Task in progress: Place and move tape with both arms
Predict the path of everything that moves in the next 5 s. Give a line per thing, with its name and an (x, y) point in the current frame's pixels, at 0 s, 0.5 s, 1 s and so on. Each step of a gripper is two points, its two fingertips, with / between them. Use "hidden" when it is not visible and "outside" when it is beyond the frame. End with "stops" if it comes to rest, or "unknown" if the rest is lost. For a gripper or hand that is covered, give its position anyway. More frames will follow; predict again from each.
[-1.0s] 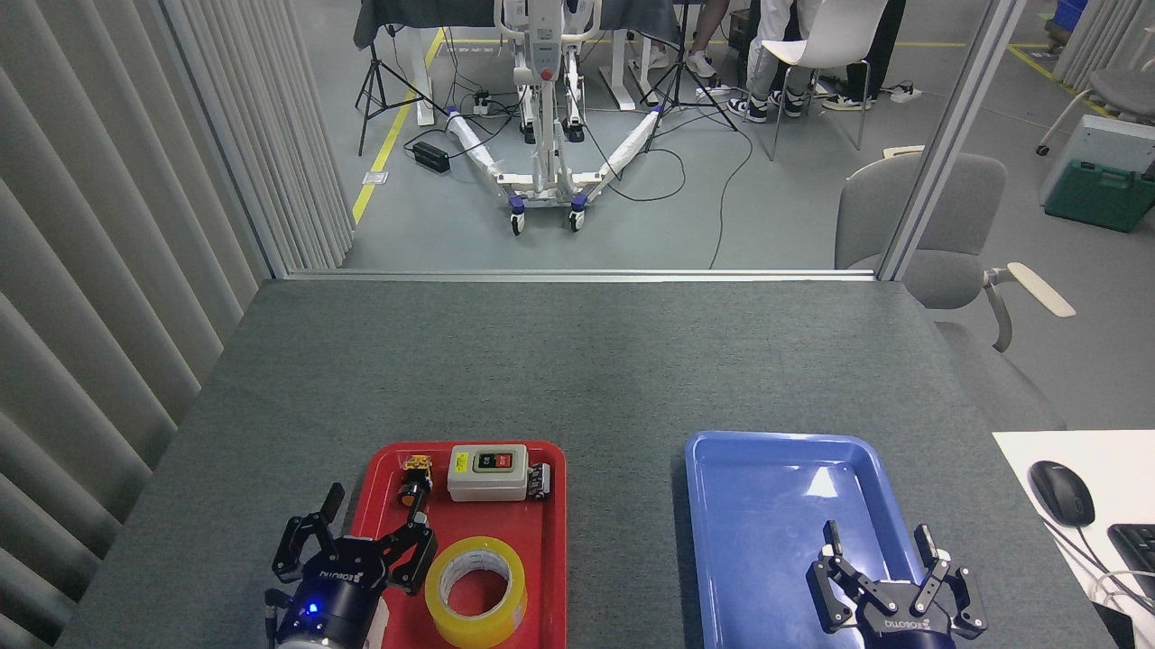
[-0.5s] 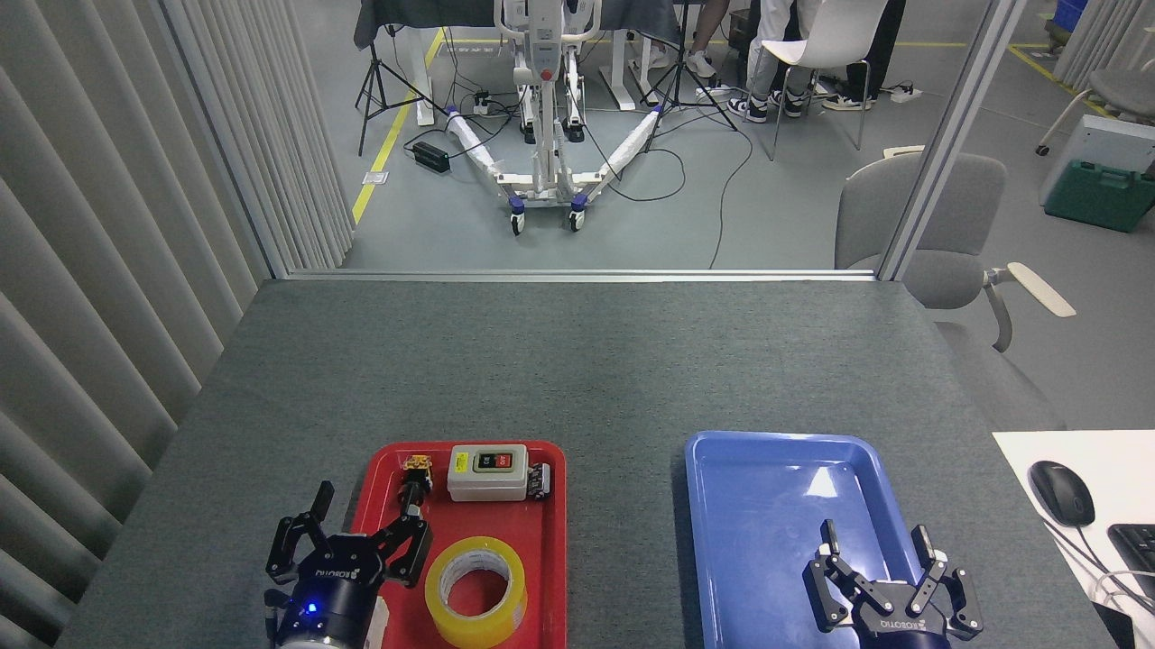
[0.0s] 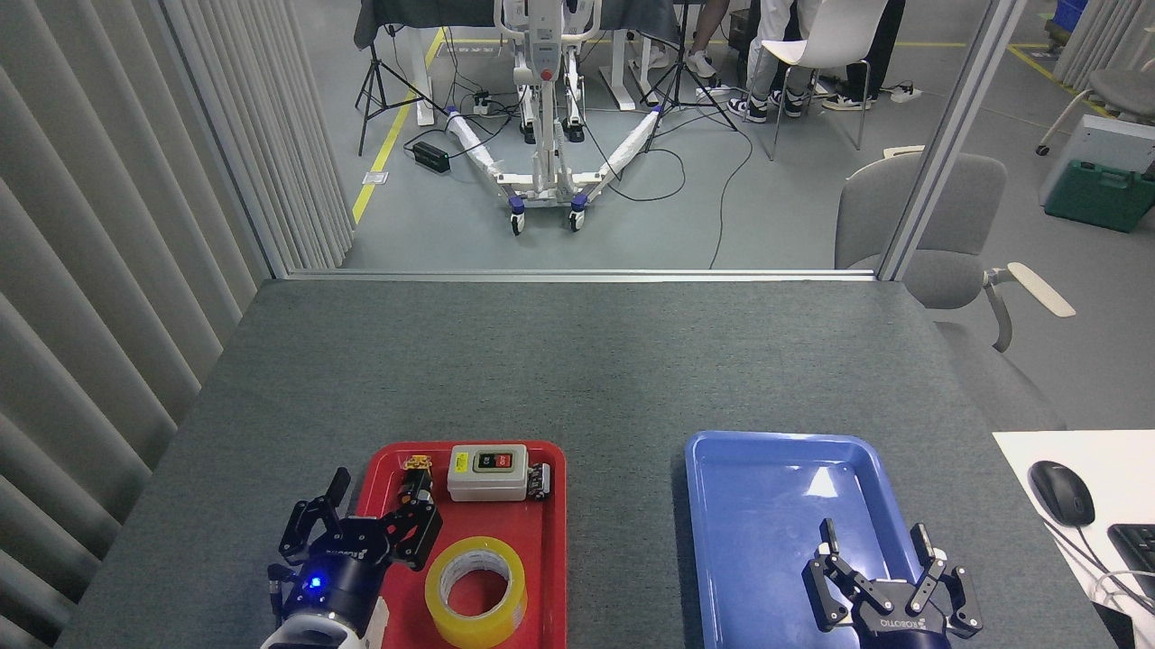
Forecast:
yellow tape roll: (476, 591) (476, 591) (476, 591) (476, 591) (459, 595) (573, 529) (643, 493) (668, 510) (687, 545) (698, 562) (732, 558)
robot's left gripper: (345, 469)/(420, 469) (413, 499)/(477, 519) (407, 561)/(471, 585) (407, 558)/(458, 577) (429, 583)/(429, 583) (513, 504)/(513, 504) (652, 481)/(652, 481) (666, 500)/(666, 500) (683, 537)/(683, 537) (685, 543)/(690, 547) (620, 516)/(637, 527)
robot's right gripper: (917, 527)/(830, 522) (917, 526)/(830, 522) (919, 526)/(831, 523) (918, 527)/(831, 523) (912, 528)/(825, 525) (912, 527)/(826, 525) (903, 522)/(817, 525) (821, 526)/(755, 581) (722, 556)/(675, 640) (674, 597)/(674, 597) (682, 596)/(682, 596)

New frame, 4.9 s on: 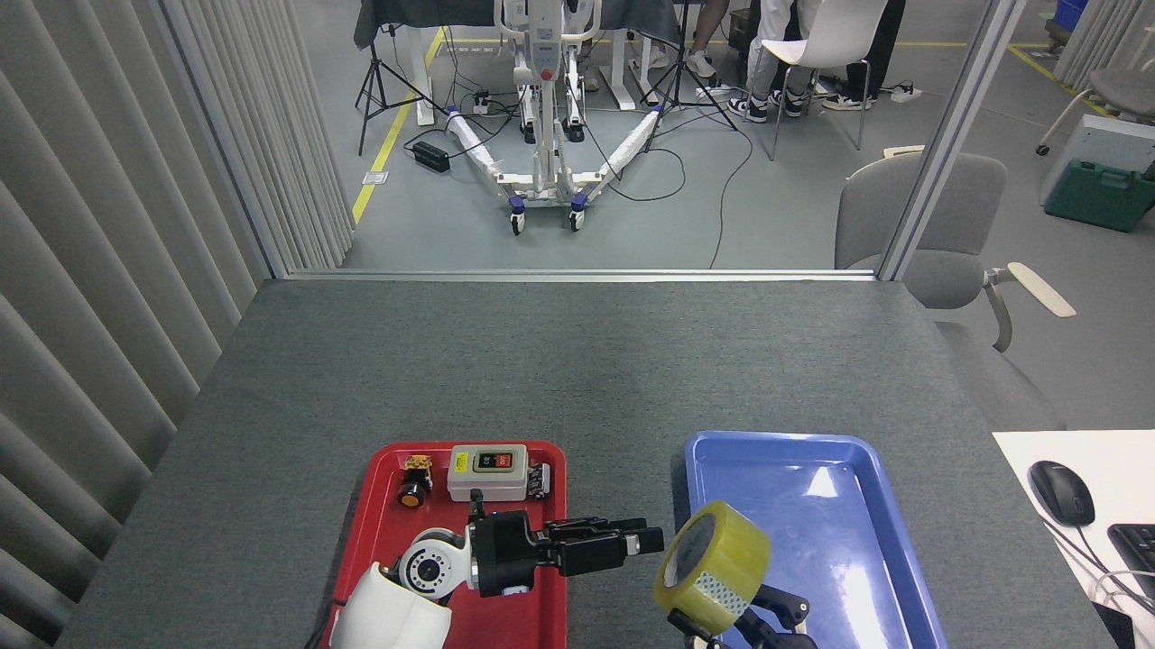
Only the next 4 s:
yellow tape roll: (713, 566) (815, 525) (831, 540) (828, 546) (804, 534) (812, 543) stops
robot's left gripper: (636, 523)/(656, 537) (462, 460)/(495, 475) (411, 471)/(484, 493) (368, 459)/(443, 483) (345, 468)/(428, 483) (345, 462)/(428, 475) (357, 469)/(439, 479) (352, 471)/(434, 480) (341, 472)/(423, 479)
robot's right gripper: (678, 599)/(678, 599) (773, 543)/(773, 543) (821, 548)/(821, 548) (799, 556)/(782, 559) (830, 558)/(759, 565) (884, 492)/(804, 496) (901, 506)/(816, 505) stops

